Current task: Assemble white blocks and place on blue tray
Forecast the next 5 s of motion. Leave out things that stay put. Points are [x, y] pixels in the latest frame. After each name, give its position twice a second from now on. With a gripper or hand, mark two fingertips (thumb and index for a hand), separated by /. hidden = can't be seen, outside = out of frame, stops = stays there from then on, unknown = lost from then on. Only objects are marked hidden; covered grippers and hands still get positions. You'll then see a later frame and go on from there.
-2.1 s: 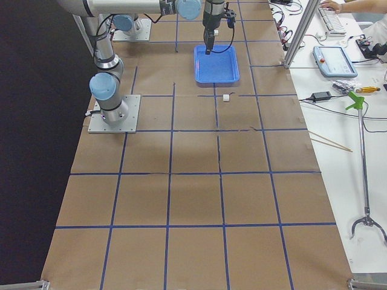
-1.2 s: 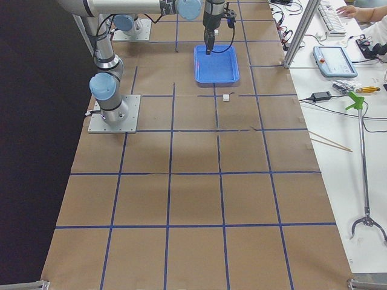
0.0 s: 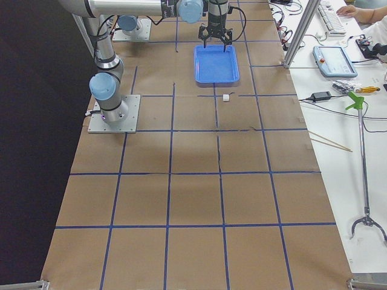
small white block: hidden hidden hidden hidden hidden [216, 33] [217, 36] [218, 41] [215, 49] [212, 56] [212, 59]
robot's left gripper: [201, 9]/[204, 16] [205, 18]/[207, 25] [211, 22]/[213, 30] [215, 26]/[216, 33] [214, 31]/[214, 35] [215, 31]/[215, 34] [217, 32]/[216, 35] [219, 41]/[215, 44] [216, 51]/[211, 52] [214, 58]/[208, 58] [215, 62]/[210, 62]
robot's right gripper: [206, 48]/[224, 51] [220, 58]/[238, 56] [233, 62]/[251, 60] [234, 73]/[251, 72] [225, 83]/[241, 83] [221, 90]/[237, 89] [221, 96]/[236, 95] [218, 97]/[233, 96] [220, 97]/[230, 96] [222, 97]/[228, 97] [225, 95]/[231, 95]

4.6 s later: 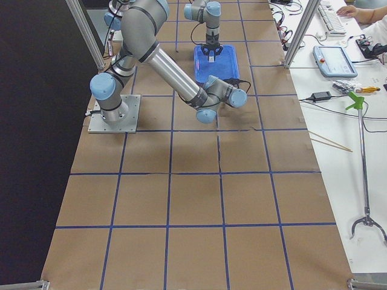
robot's left gripper: [214, 59]/[209, 60] [215, 62]/[210, 63] [218, 61]/[207, 62] [218, 44]/[204, 44] [210, 16]/[195, 16] [204, 7]/[190, 9] [204, 1]/[192, 6] outside outside outside outside
robot's right gripper: [223, 97]/[228, 96] [227, 93]/[232, 93] [228, 89]/[234, 89] [226, 86]/[232, 87] [220, 73]/[226, 73] [216, 64]/[222, 65] [213, 66]/[219, 66] [211, 66]/[216, 66] stops

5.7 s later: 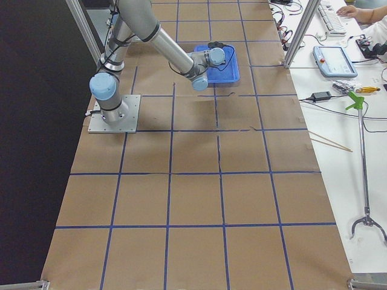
human hand: [341, 15]/[336, 12] [341, 15]/[336, 12] [341, 15]/[336, 12] [341, 15]/[336, 12] [341, 15]/[336, 12] [356, 11]/[352, 8] outside outside outside outside outside
robot's right gripper: [210, 63]/[215, 64] [210, 64]/[215, 64] [210, 64]/[215, 65] [210, 65]/[215, 65] [209, 64]/[216, 65] [207, 63]/[220, 64] [209, 65]/[223, 68] [212, 64]/[225, 72] [214, 60]/[220, 72] [208, 48]/[210, 59] [208, 41]/[208, 53]

